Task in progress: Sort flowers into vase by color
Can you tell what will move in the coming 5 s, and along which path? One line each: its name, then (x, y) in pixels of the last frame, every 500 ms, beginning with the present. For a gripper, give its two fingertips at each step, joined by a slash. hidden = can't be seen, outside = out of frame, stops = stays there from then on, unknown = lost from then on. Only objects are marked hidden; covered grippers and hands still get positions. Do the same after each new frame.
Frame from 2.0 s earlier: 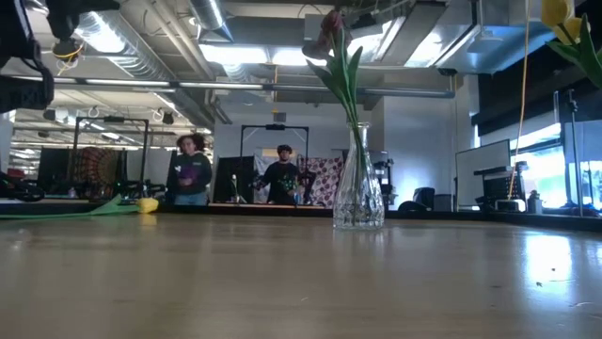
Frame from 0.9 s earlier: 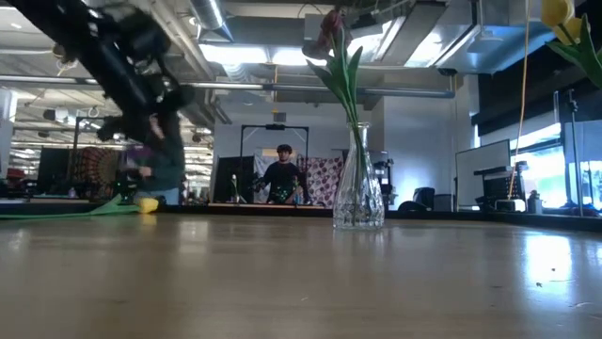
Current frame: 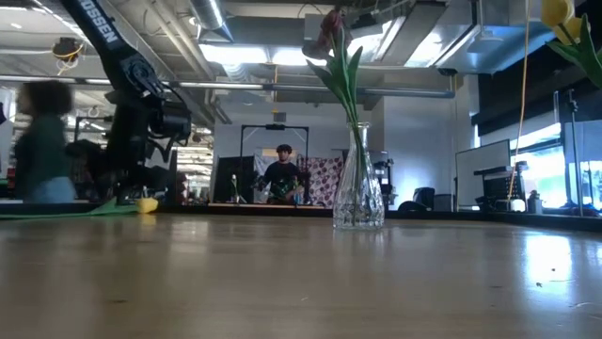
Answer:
yellow tulip with green stem: (87, 209) (92, 210) (185, 131) (266, 21) (279, 8) hidden hidden hidden hidden (583, 15) (580, 24)
robot's left gripper: (106, 200)/(120, 205) (111, 218)/(123, 221) (210, 132)/(210, 132) outside outside outside outside outside outside outside outside
robot's right gripper: outside outside/(372, 5) outside outside outside outside outside outside outside outside outside

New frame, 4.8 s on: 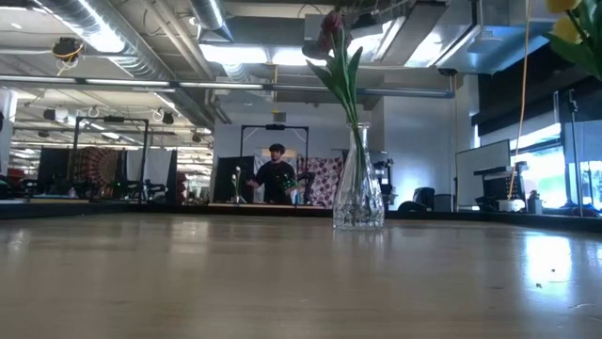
yellow tulip with green stem: (583, 19) (576, 33) (568, 47) stops
robot's left gripper: outside outside outside outside (151, 15)/outside (157, 49)/(144, 30) (157, 52)/(145, 32) (157, 52)/(145, 32) (157, 53)/(145, 33) (158, 69)/(146, 50) (151, 72)/(135, 53)

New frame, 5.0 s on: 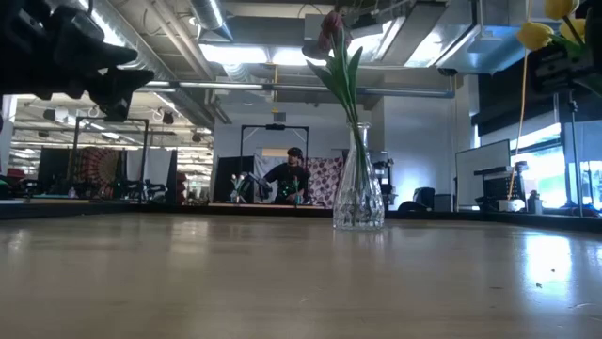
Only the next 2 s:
robot's right gripper: outside (549, 68)/(549, 68) stops

